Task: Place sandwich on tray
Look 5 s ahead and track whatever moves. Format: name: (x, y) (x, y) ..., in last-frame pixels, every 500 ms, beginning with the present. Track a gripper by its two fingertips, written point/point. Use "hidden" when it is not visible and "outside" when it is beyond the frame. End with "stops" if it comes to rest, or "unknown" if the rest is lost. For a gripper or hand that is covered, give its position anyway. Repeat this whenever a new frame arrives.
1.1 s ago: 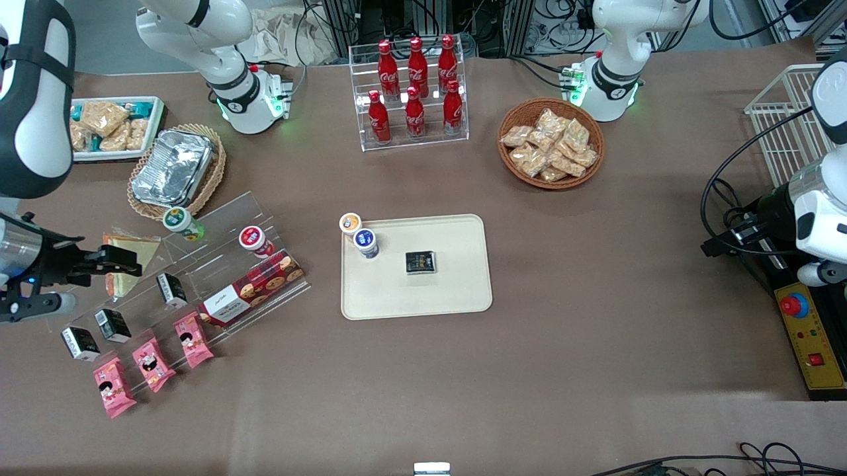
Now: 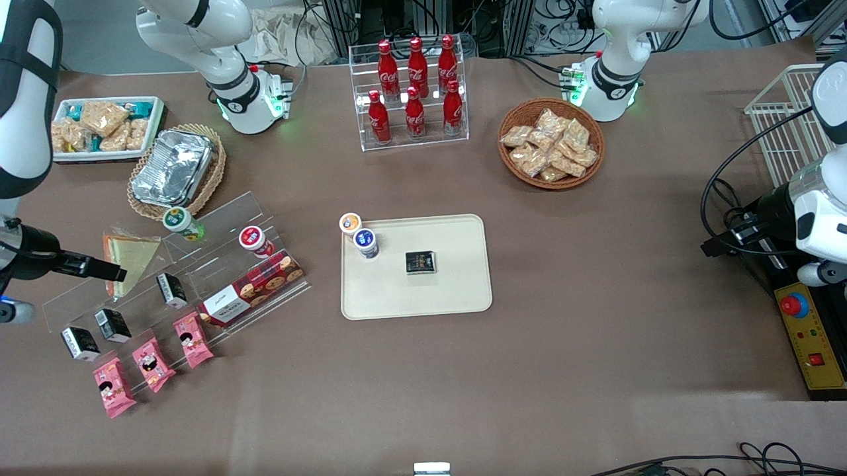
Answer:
wrapped triangular sandwich: (128, 260) (128, 260) (128, 260) (128, 260) (128, 261) (128, 261) (122, 267) (109, 278) (151, 281) (263, 281) (375, 282)
gripper: (80, 266)/(122, 276) (39, 245)/(74, 264) (64, 241)/(93, 260) (92, 244)/(120, 261) (107, 245)/(135, 261) (113, 245)/(136, 258) (114, 253)/(126, 260) (92, 261)/(107, 266) (135, 262)/(154, 262) (266, 257)/(284, 247) (358, 270)/(369, 256)

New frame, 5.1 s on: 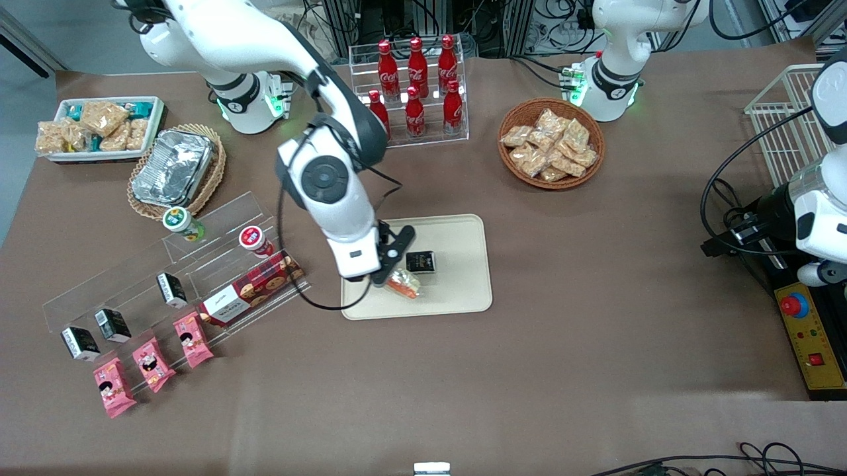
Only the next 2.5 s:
gripper: (371, 274)/(380, 260) (397, 285)/(404, 269) (395, 296)/(408, 266) (340, 302)/(365, 268) (224, 282)/(265, 254) (129, 267)/(175, 248)

